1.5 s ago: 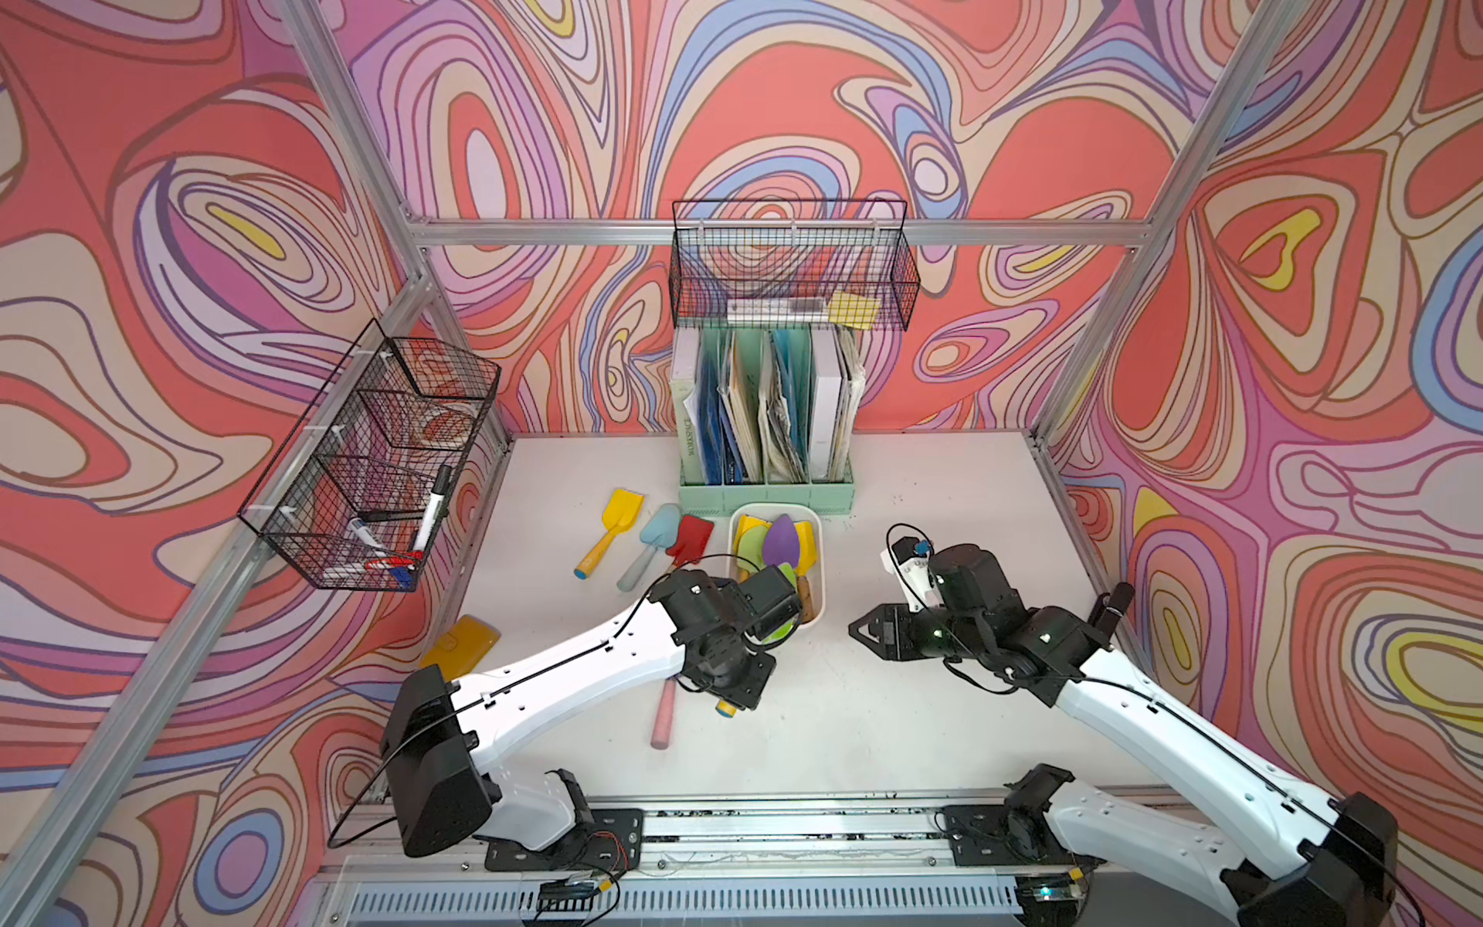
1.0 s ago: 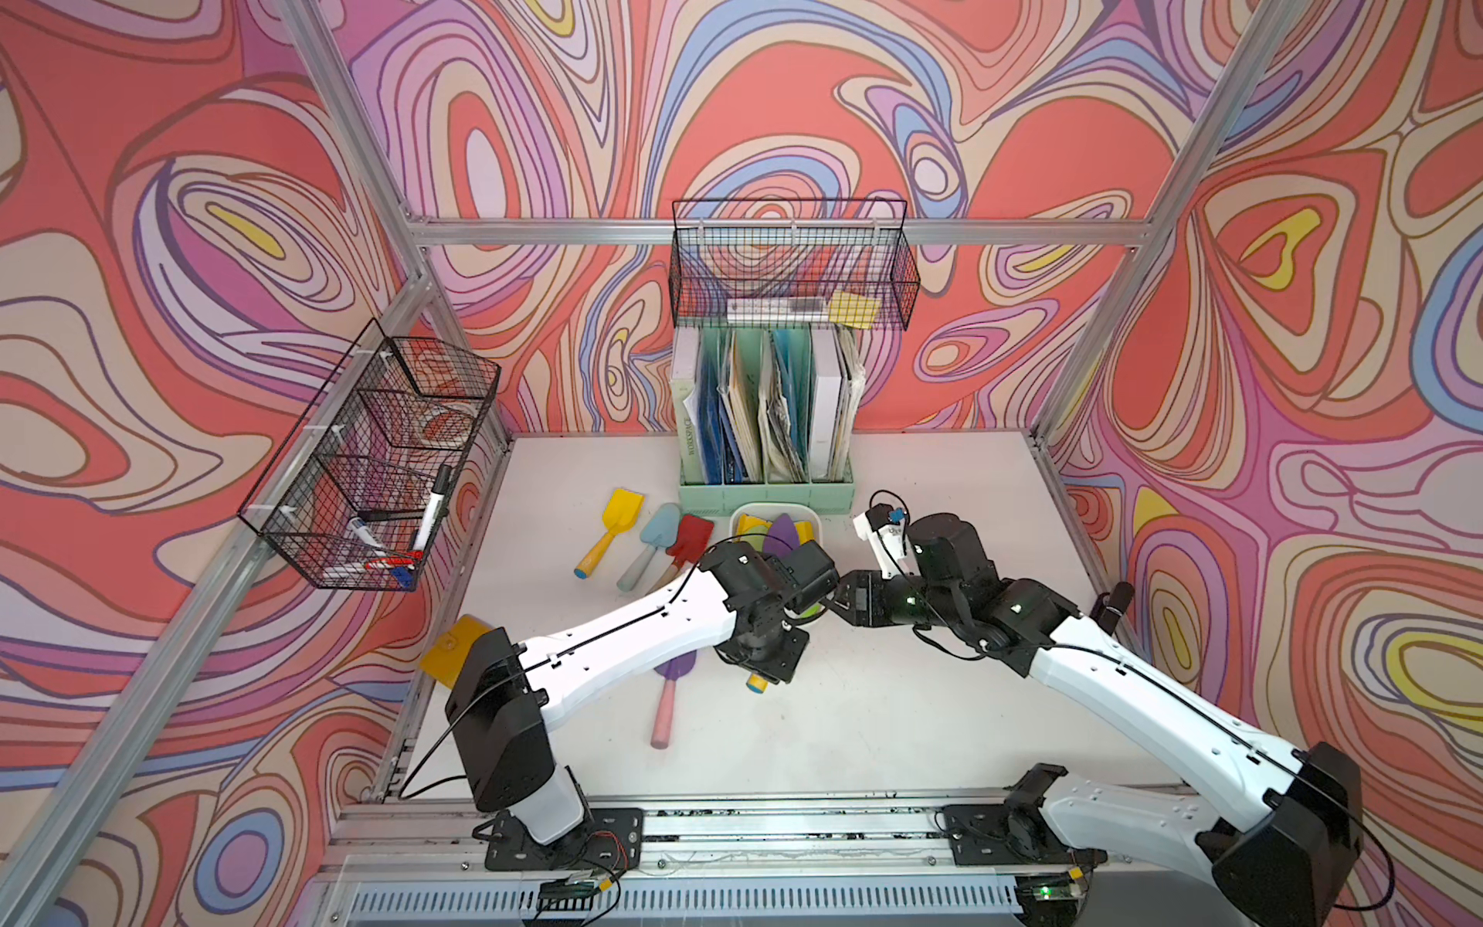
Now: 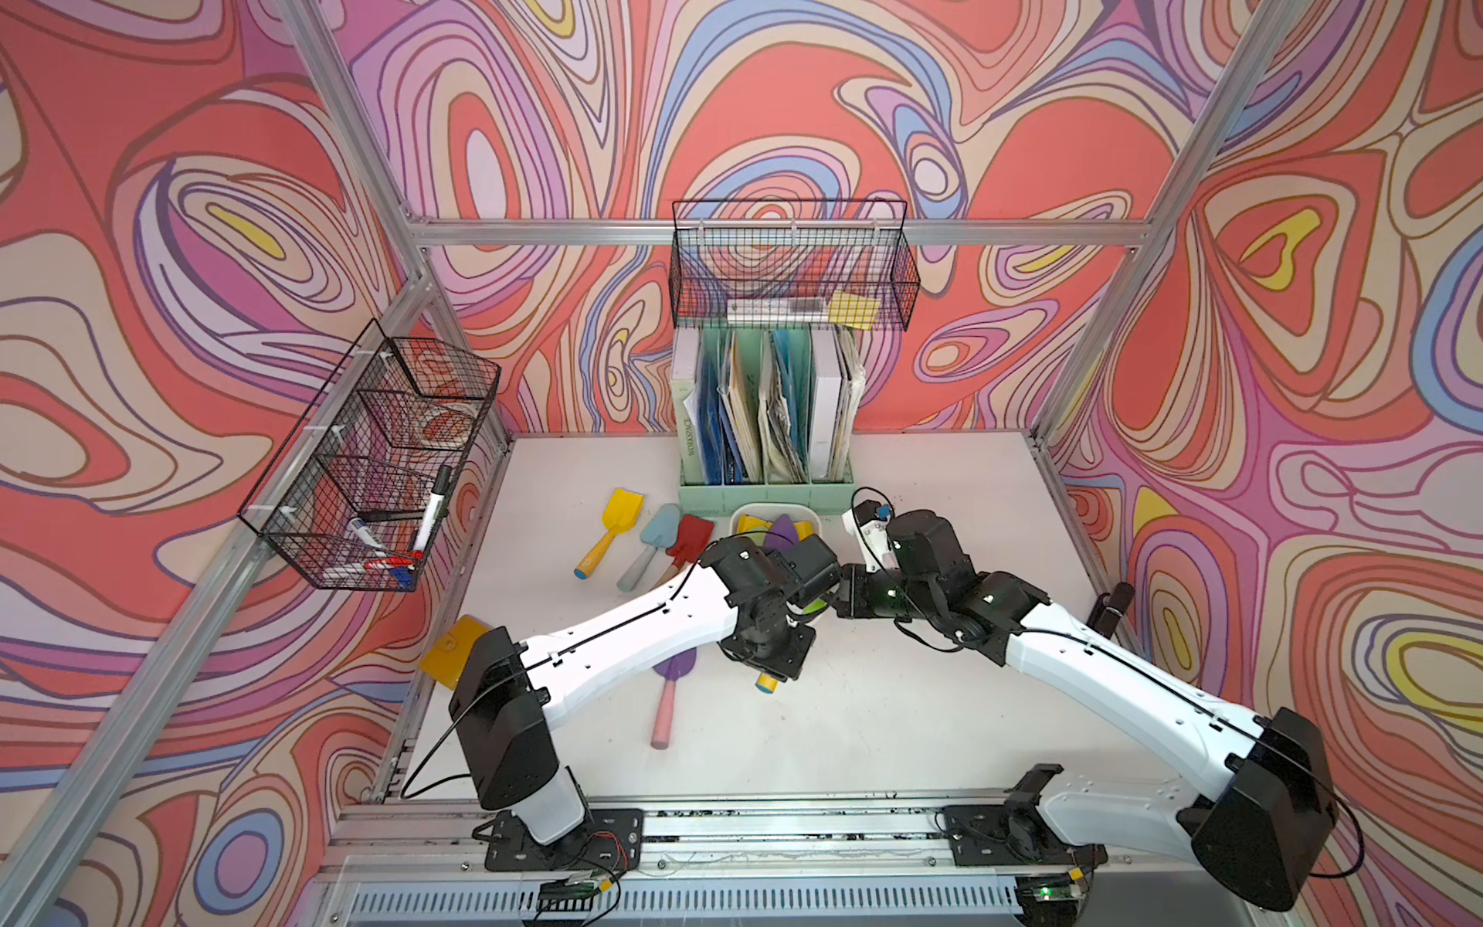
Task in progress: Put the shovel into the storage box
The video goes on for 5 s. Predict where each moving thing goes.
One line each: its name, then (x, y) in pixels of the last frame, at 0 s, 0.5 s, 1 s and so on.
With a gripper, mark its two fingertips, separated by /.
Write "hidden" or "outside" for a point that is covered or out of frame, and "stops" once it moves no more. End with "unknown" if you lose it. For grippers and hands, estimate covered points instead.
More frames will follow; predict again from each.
green shovel with yellow handle: (802, 630) (801, 600) (800, 569) (789, 560) (776, 556) (771, 561) stops
robot's left gripper: (770, 663)/(787, 670) (755, 647)/(814, 672) (738, 611)/(800, 632) (701, 562)/(757, 566) (700, 547)/(751, 547) (706, 551)/(755, 549) (712, 555)/(759, 553) (713, 557)/(760, 554) (678, 609)/(733, 596) (646, 700)/(708, 688) (641, 732)/(697, 721)
robot's right gripper: (815, 589)/(818, 589) (815, 586)/(817, 586) (807, 552)/(810, 552) (800, 517)/(802, 517) (788, 532)/(790, 532) (782, 538)/(784, 538) (780, 542)/(784, 542) (780, 546)/(789, 546) (787, 541)/(798, 540) (801, 534)/(813, 533) (814, 548)/(827, 547)

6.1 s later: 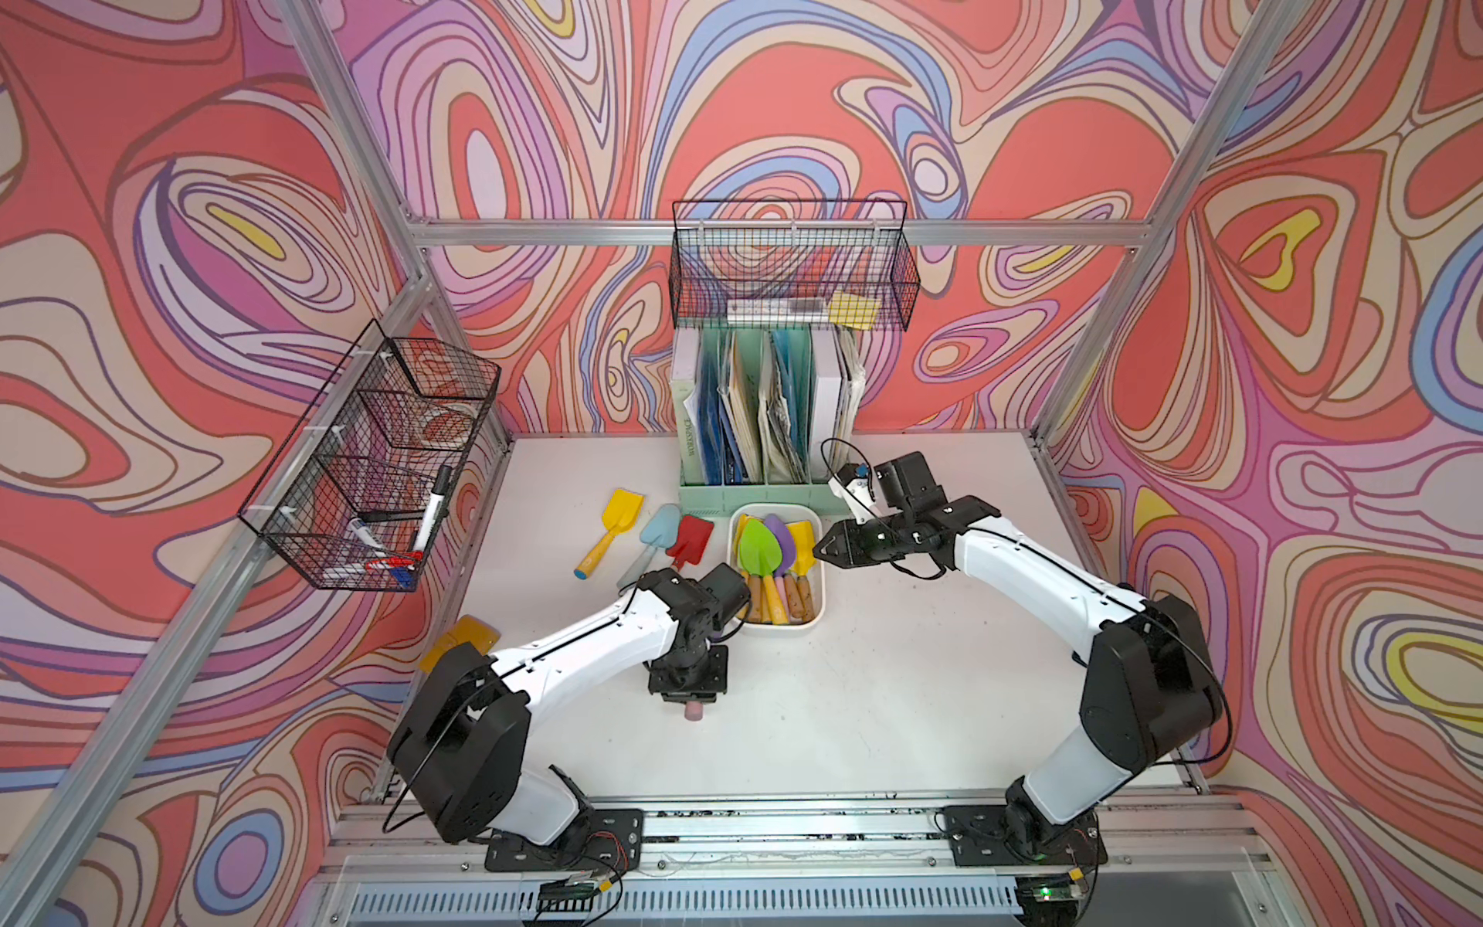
purple shovel with pink handle: (702, 651) (744, 600) (762, 591) (769, 587) (773, 588) (782, 566) (788, 554) (789, 559) stops
robot's left gripper: (687, 700)/(704, 699) (727, 649)/(744, 650) (743, 639)/(760, 641) (752, 635)/(769, 636) (742, 631)/(791, 633) (736, 618)/(797, 623) stops
robot's right gripper: (816, 552)/(828, 552) (793, 550)/(805, 550) (776, 551)/(789, 551) (778, 553)/(783, 553) (778, 551)/(779, 551) (786, 538)/(787, 538) (802, 531)/(804, 531) stops

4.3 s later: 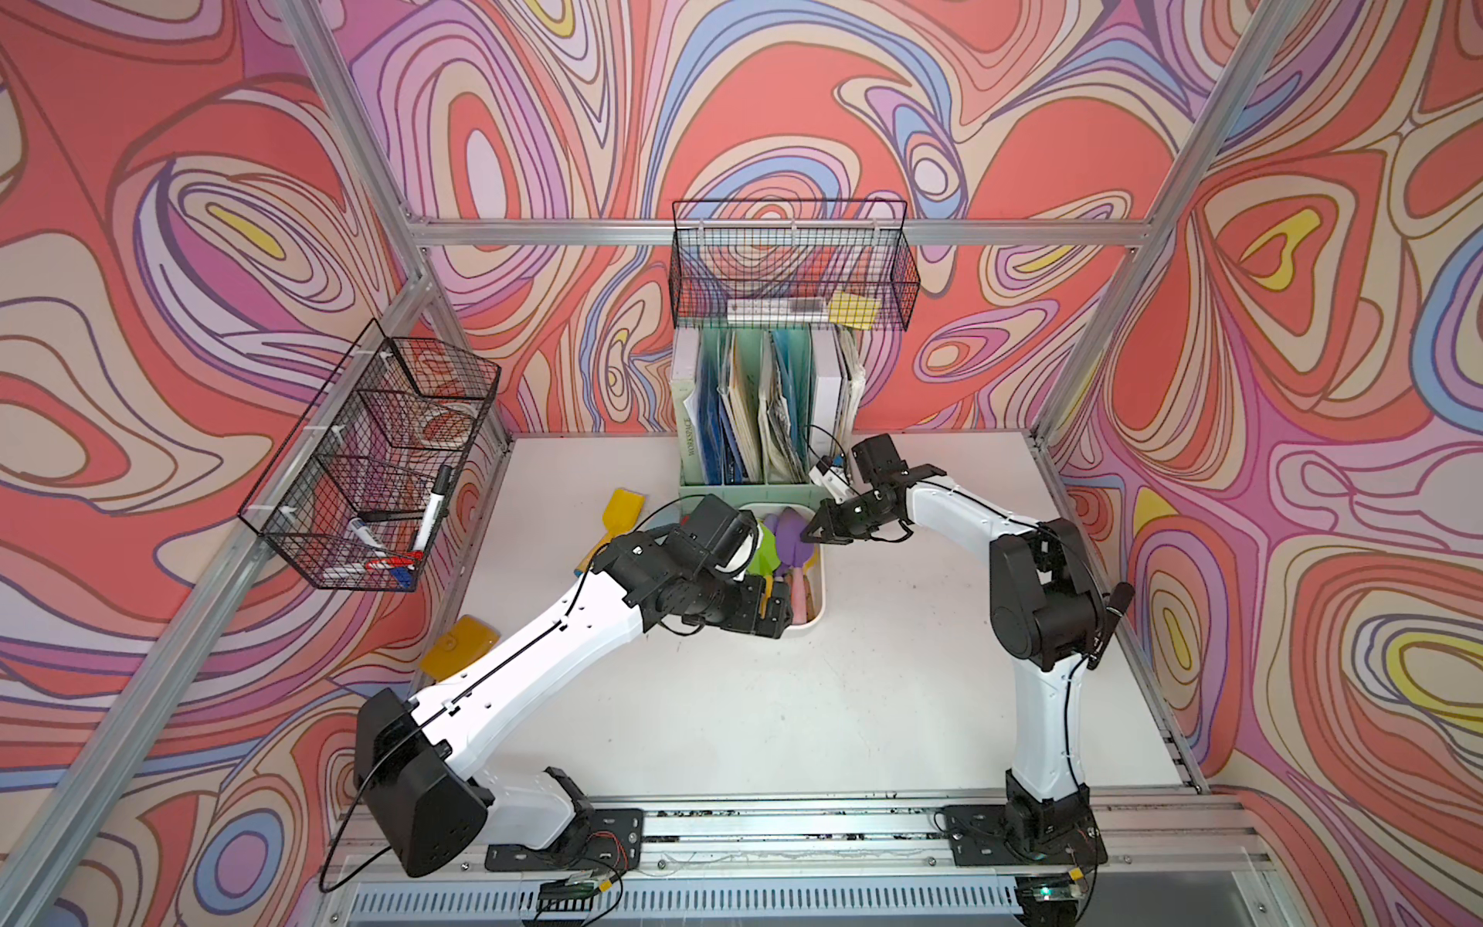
red shovel with wooden handle: hidden hidden hidden hidden (681, 556) (683, 556) (680, 558) (694, 551) (707, 540) (729, 530) (738, 530)
robot's left gripper: (729, 611)/(790, 619) (730, 612)/(790, 619) (695, 600)/(756, 596) (653, 575)/(709, 569) (645, 588)/(690, 587) (658, 593)/(682, 593) (664, 596)/(677, 596) (678, 594)/(691, 594) (683, 580)/(696, 580) (713, 576)/(726, 577) (720, 580)/(733, 580)
robot's right gripper: (804, 538)/(806, 538) (802, 538)/(812, 538) (810, 530)/(821, 530) (832, 528)/(844, 527) (842, 543)/(854, 542) (844, 544)/(856, 543) (844, 545)/(856, 544) (844, 545)/(856, 544) (839, 540)/(851, 540) (773, 524)/(786, 525) (766, 515)/(780, 517)

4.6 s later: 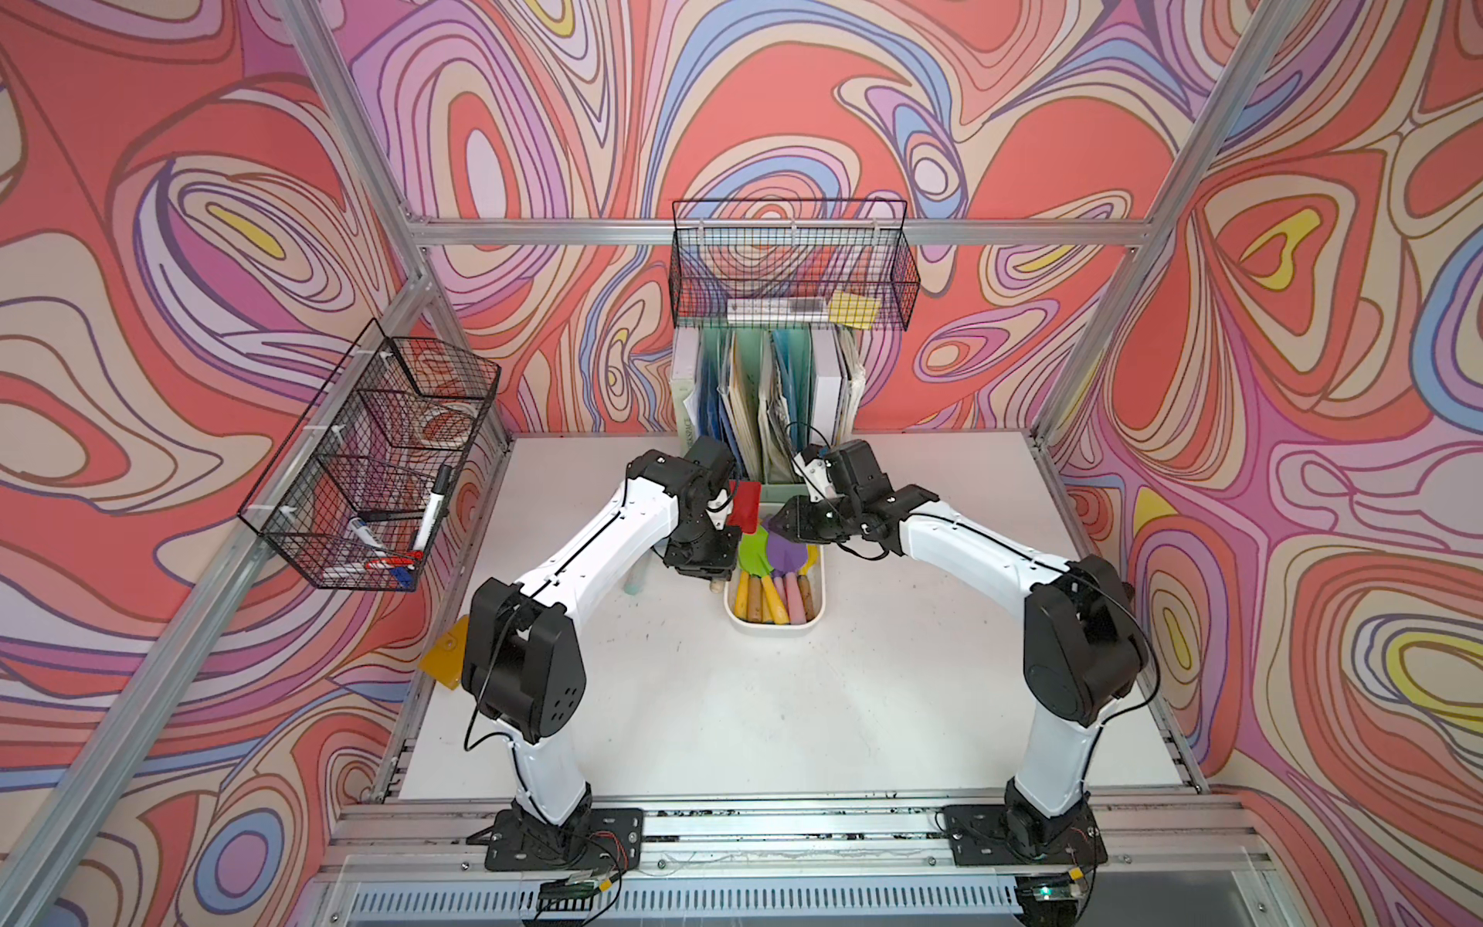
red shovel with wooden handle: (735, 528) (739, 530) (743, 533) (744, 533) (748, 534) (756, 543) (757, 556) stops
robot's left gripper: (715, 577)/(729, 578) (720, 580)/(734, 580) (724, 581)/(738, 581) (728, 581)/(744, 581) (716, 571)/(765, 571) (716, 552)/(769, 553) (715, 550)/(770, 552) (715, 550)/(770, 552) (715, 550)/(771, 552) (683, 568)/(744, 569) (637, 587)/(694, 581)
robot's right gripper: (771, 525)/(784, 527) (765, 512)/(779, 514) (757, 506)/(769, 509) (757, 508)/(759, 509) (757, 511)/(759, 511) (767, 522)/(769, 522) (768, 532)/(770, 532) (768, 534)/(770, 535) (765, 535)/(775, 537) (771, 535)/(786, 537) (783, 516)/(800, 516)

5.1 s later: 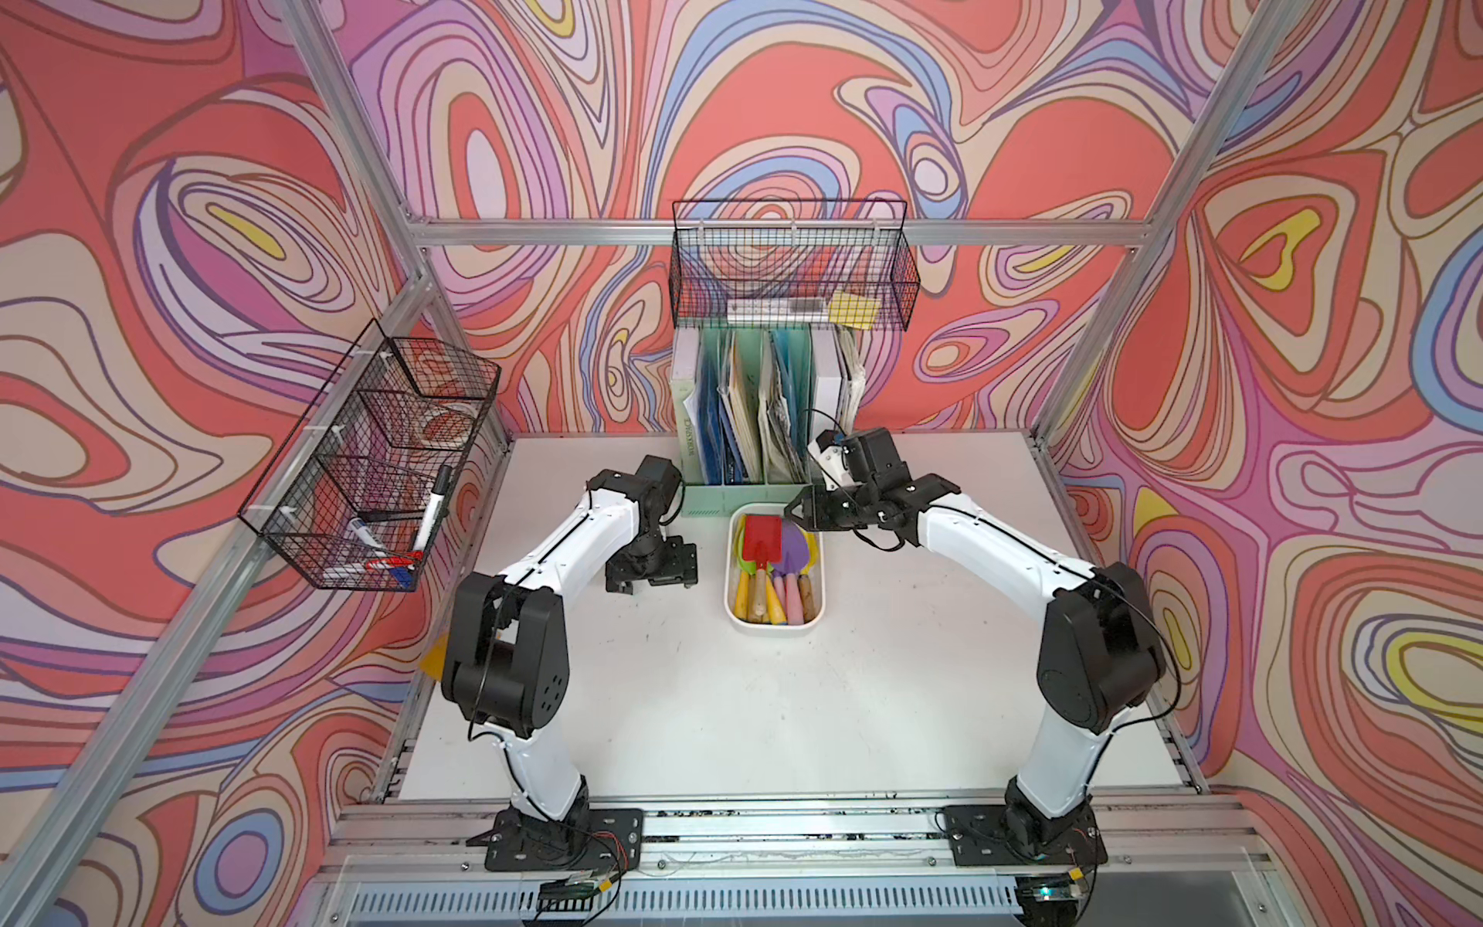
light blue shovel: (649, 549) (649, 549) (648, 550) (646, 552) (655, 544) (670, 531) (700, 529) (725, 529) (740, 533) (748, 535) (772, 530)
robot's left gripper: (632, 591)/(687, 585) (623, 579)/(673, 573) (616, 579)/(655, 575) (631, 581)/(650, 579) (637, 584)/(651, 581) (659, 561)/(673, 560) (690, 562)/(705, 562) (713, 574)/(728, 573) (730, 578)/(745, 577) (736, 579)/(752, 579) (722, 574)/(770, 573)
robot's right gripper: (787, 512)/(804, 513) (802, 521)/(819, 521) (804, 527)/(821, 527) (805, 525)/(822, 524) (807, 523)/(823, 522) (802, 524)/(819, 524) (771, 511)/(785, 512) (753, 502)/(765, 503) stops

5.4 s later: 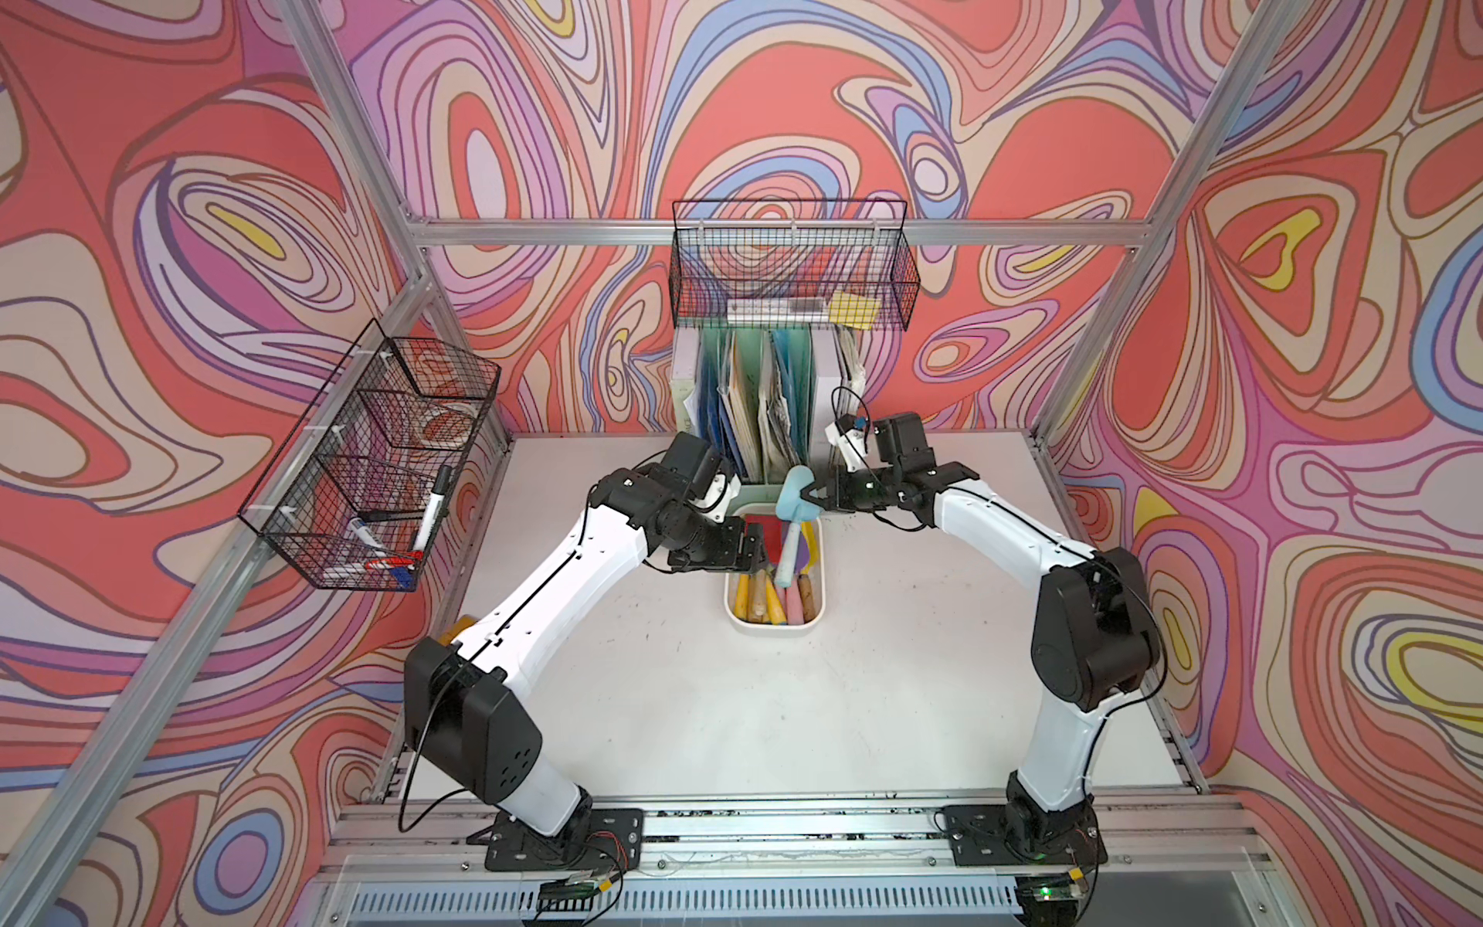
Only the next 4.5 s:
light blue shovel: (795, 524) (792, 554) (787, 557) stops
robot's left gripper: (717, 562)/(766, 563) (716, 561)/(766, 561) (715, 560)/(764, 562) (715, 560)/(764, 562) (714, 560)/(764, 562) (701, 560)/(755, 563) (669, 558)/(728, 561) (599, 570)/(658, 561) (573, 567)/(627, 560) (568, 568)/(621, 567)
robot's right gripper: (801, 495)/(803, 495) (796, 528)/(798, 528) (790, 527)/(792, 527) (788, 532)/(789, 532) (787, 540)/(794, 541) (785, 540)/(799, 540) (793, 535)/(810, 535) (804, 512)/(822, 511) (818, 512)/(837, 510) (821, 523)/(840, 520)

